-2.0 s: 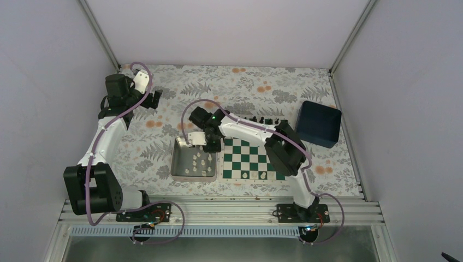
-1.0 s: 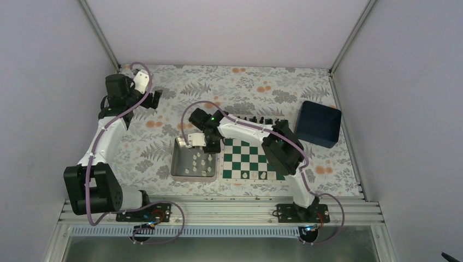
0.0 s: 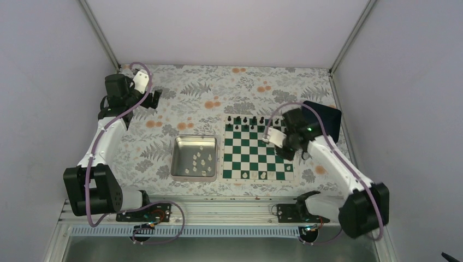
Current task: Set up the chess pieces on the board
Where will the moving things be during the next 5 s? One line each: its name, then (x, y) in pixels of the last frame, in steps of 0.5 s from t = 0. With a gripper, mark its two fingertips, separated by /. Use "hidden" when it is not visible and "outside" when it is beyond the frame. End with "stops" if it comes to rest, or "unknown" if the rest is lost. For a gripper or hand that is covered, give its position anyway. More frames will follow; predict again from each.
robot's right gripper: (277, 151)/(278, 149) (288, 174)/(289, 172) (290, 174)/(291, 172) (290, 175)/(291, 172) (286, 149)/(289, 140) (232, 126)/(233, 112) (201, 144)/(201, 133) (201, 147)/(201, 139) stops

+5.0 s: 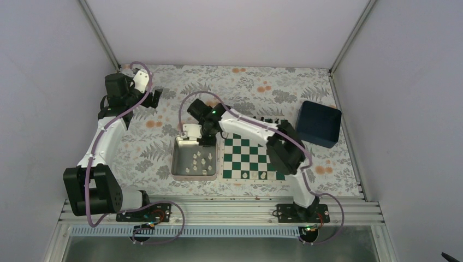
robot's right gripper: (201, 142)/(201, 141) (259, 137)/(259, 136) (280, 165)/(280, 164) (278, 165)/(279, 164) (280, 165)/(280, 164) (280, 167)/(280, 166) (279, 165)/(281, 158) (241, 127)/(243, 116) (206, 149)/(205, 139) (210, 155)/(209, 146) (211, 158)/(210, 149)

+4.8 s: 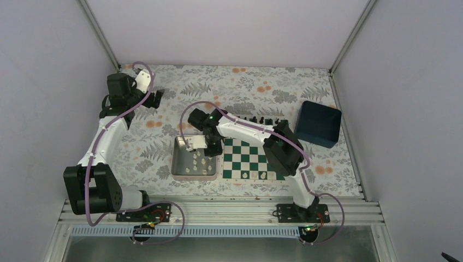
white chess piece: (210, 156) hidden hidden hidden hidden hidden hidden hidden hidden hidden (280, 174)
robot's right gripper: (211, 157)/(210, 148) (211, 159)/(210, 151) (211, 156)/(210, 153) (209, 149)/(209, 145) (263, 151)/(264, 147) (283, 172)/(283, 169) (280, 175)/(280, 172) (279, 174)/(280, 171) (280, 176)/(280, 173) (279, 174)/(280, 168) (267, 146)/(269, 135)

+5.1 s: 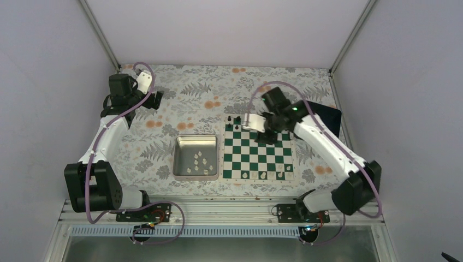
white chess piece: (205, 161) (205, 161) (205, 161) hidden hidden hidden hidden hidden hidden hidden (227, 174)
robot's right gripper: (255, 141)/(257, 129) (209, 145)/(209, 133) (206, 163)/(205, 153) (206, 164)/(205, 154) (204, 163)/(204, 157) (204, 160)/(204, 158) (217, 152)/(217, 150) (231, 173)/(231, 172) (227, 174)/(227, 173) (226, 175)/(226, 171) (218, 163)/(217, 153)

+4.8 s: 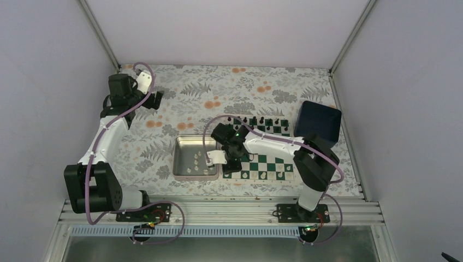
robot's right gripper: (226, 173)/(224, 164) (198, 148)/(197, 137) (199, 153)/(197, 145) (200, 156)/(199, 149) (200, 155)/(199, 150) (200, 155)/(199, 153) (205, 150)/(205, 149) (231, 163)/(231, 161) (228, 168)/(228, 166) (228, 165)/(228, 164) (226, 164)/(226, 163)

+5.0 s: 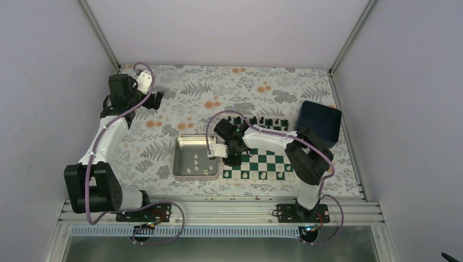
robot's right gripper: (226, 164)/(226, 163) (227, 165)/(227, 164) (228, 166)/(227, 157) (205, 142)/(205, 132) (200, 155)/(200, 146) (197, 161)/(196, 152) (195, 156)/(195, 155) (212, 140)/(212, 139) (241, 164)/(241, 163) (236, 165)/(236, 164) (235, 168)/(236, 161)

